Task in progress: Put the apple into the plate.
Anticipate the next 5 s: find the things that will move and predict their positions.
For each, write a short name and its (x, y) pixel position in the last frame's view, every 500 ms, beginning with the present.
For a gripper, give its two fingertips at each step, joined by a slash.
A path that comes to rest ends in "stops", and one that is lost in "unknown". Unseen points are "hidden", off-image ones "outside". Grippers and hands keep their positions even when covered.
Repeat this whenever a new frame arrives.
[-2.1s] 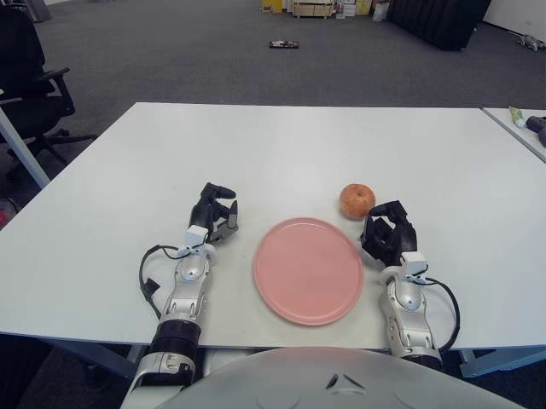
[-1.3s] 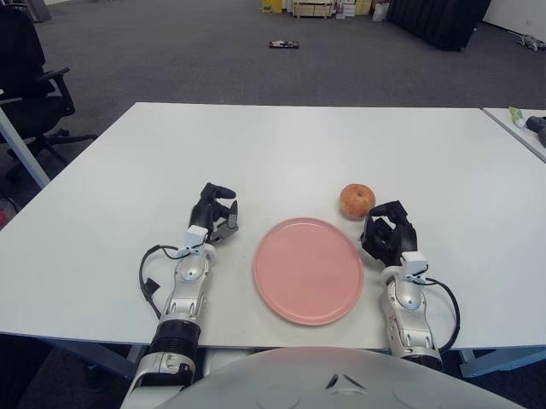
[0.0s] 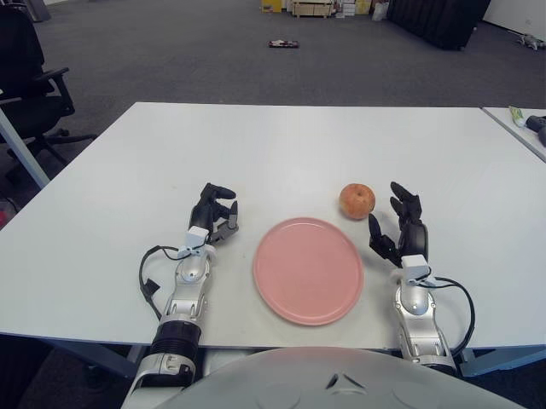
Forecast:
red-orange apple: (357, 201) (357, 201) (357, 201) (357, 198) (357, 195) (357, 194) (356, 193) (355, 189) (353, 183) stops
right gripper: (371, 215)/(392, 183) (353, 227)/(398, 176) (350, 218)/(381, 158) (347, 210)/(370, 150) (343, 204)/(362, 147) (340, 207)/(356, 153) (337, 211)/(350, 159) (332, 207)/(344, 157) (332, 200)/(344, 157) (331, 197)/(344, 158) (330, 195)/(344, 160)

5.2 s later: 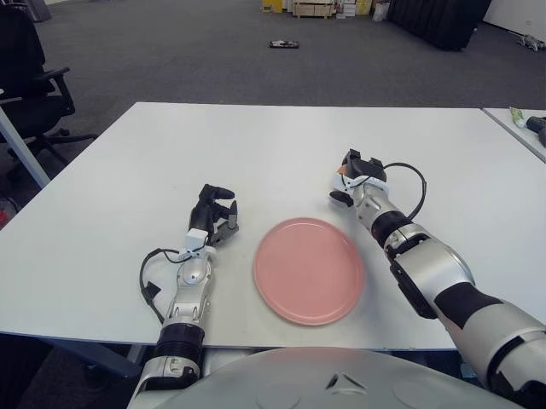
red-orange apple: (352, 180) (353, 180) (350, 179) (349, 173) (355, 167) (352, 175) (339, 200) (326, 226) (316, 248) (304, 256) (300, 253)
pink plate: (308, 271) (308, 271) (308, 271) (308, 271) (308, 271) (308, 271) (308, 271) (308, 271) (308, 271) (304, 265) (302, 262)
right gripper: (330, 193)/(344, 161) (333, 191)/(346, 162) (334, 185)/(346, 161) (341, 172)/(347, 156) (353, 165)/(354, 147) (351, 182)/(346, 152) (338, 218)/(326, 177) (326, 251)/(307, 207) (318, 276)/(293, 233) (305, 284)/(278, 243) (303, 281)/(276, 242)

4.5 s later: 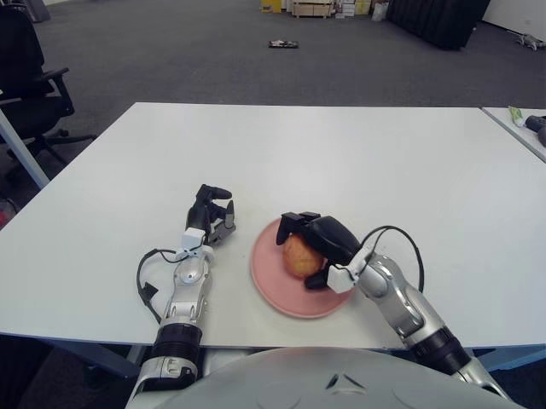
red-orange apple: (304, 256) (300, 253) (303, 252) (303, 252) (305, 255) (305, 244) (305, 234) (306, 222) (305, 229) stops
right gripper: (305, 284)/(278, 243) (303, 281)/(276, 242) (302, 282)/(279, 238) (306, 290)/(280, 226) (329, 289)/(285, 215) (360, 266)/(293, 191) (385, 238)/(337, 171) (371, 211)/(381, 182) (364, 218)/(383, 195) (363, 228)/(380, 202) (361, 235)/(378, 206)

